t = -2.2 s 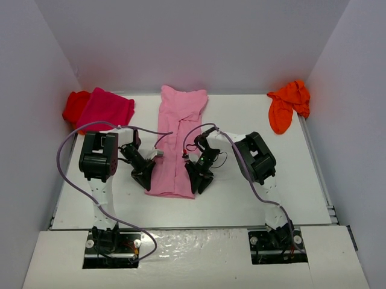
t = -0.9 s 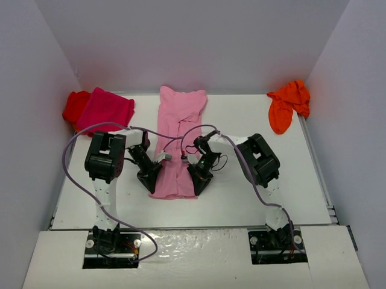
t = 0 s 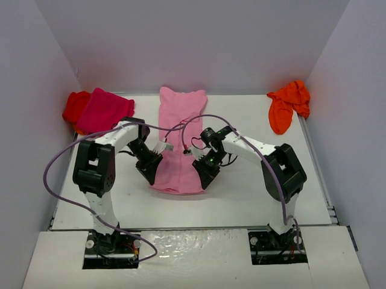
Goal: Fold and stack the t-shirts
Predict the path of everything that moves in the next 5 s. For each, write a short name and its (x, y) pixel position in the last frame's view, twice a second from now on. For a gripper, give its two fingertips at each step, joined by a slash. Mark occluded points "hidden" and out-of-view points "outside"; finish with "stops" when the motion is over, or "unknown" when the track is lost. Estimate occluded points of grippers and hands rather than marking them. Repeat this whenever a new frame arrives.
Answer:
pink t-shirt: (180, 142) (182, 141) (183, 136) (183, 130) (182, 126) stops
left gripper: (150, 184)/(153, 185) (156, 177)/(158, 179) (159, 166)/(161, 168) (161, 150)/(163, 152) (160, 132)/(163, 133) (155, 117)/(157, 119) (160, 121)/(162, 123) (175, 141)/(178, 143) (168, 136)/(171, 138) (166, 123)/(168, 125) (165, 141)/(167, 142)
right gripper: (203, 189)/(205, 190) (206, 186)/(208, 187) (206, 171)/(208, 172) (203, 154)/(205, 154) (200, 139)/(202, 140) (212, 120)/(217, 121) (209, 125)/(216, 126) (206, 135)/(212, 134) (202, 139)/(207, 138) (200, 141)/(205, 139) (199, 143)/(203, 142)

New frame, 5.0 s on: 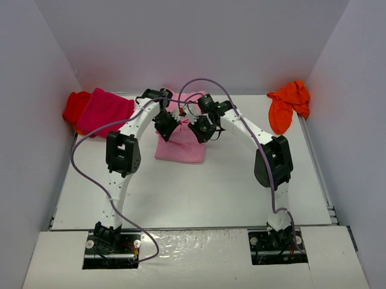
pink t-shirt: (181, 126) (181, 126) (180, 122) (180, 122) (180, 124) (180, 125) (180, 138) (181, 151) (181, 152) (181, 153) (182, 156)
left gripper: (165, 140)/(167, 142) (168, 143)/(170, 145) (167, 130)/(170, 132) (165, 115)/(167, 117) (161, 129)/(163, 131) (162, 136)/(165, 138) (165, 157)/(168, 159) (170, 176)/(173, 178) (175, 181)/(177, 183) (179, 185)/(182, 188) (183, 188)/(185, 190)
right gripper: (199, 143)/(203, 142) (200, 144)/(204, 143) (200, 144)/(204, 144) (198, 145)/(203, 145) (211, 133)/(216, 134) (225, 125)/(230, 128) (223, 135)/(229, 137) (224, 138)/(230, 140) (231, 133)/(236, 136) (237, 129)/(241, 132) (242, 126)/(246, 129)

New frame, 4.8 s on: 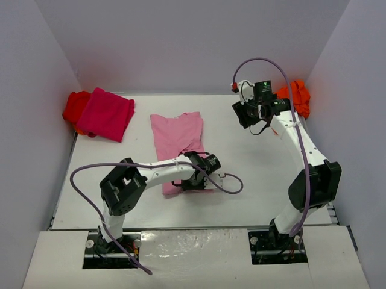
pink t-shirt: (181, 154) (185, 163) (189, 159) (187, 154) (185, 153) (183, 152) (182, 152) (180, 150) stops
left gripper: (182, 188)/(185, 191) (184, 187)/(187, 189) (192, 160)/(195, 162) (188, 147)/(191, 149) (182, 146)/(185, 148) (180, 151)/(183, 152) (178, 149)/(180, 151) (173, 139)/(175, 141) (168, 132)/(179, 119) (163, 134)/(175, 114) (158, 140)/(164, 133)
right gripper: (241, 125)/(245, 129) (243, 124)/(247, 129) (244, 124)/(248, 129) (242, 125)/(247, 129) (240, 126)/(245, 130) (238, 128)/(243, 132) (237, 129)/(242, 133) (235, 132)/(240, 135) (222, 137)/(227, 139) (205, 140)/(210, 140) (192, 148)/(196, 148)

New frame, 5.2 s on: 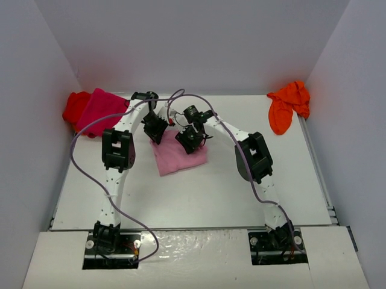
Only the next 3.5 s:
pink t-shirt: (179, 149) (181, 139) (181, 139) (181, 139) (185, 137) (198, 138) (153, 120) (81, 104)
left gripper: (156, 143)/(159, 145) (148, 125)/(159, 132) (138, 122)/(155, 124) (147, 143)/(162, 141) (159, 144)/(174, 140) (175, 146)/(179, 146) (134, 114)/(137, 115) (52, 98)/(55, 99)
right gripper: (187, 154)/(191, 152) (191, 144)/(195, 142) (203, 128)/(207, 125) (223, 124)/(226, 126) stops

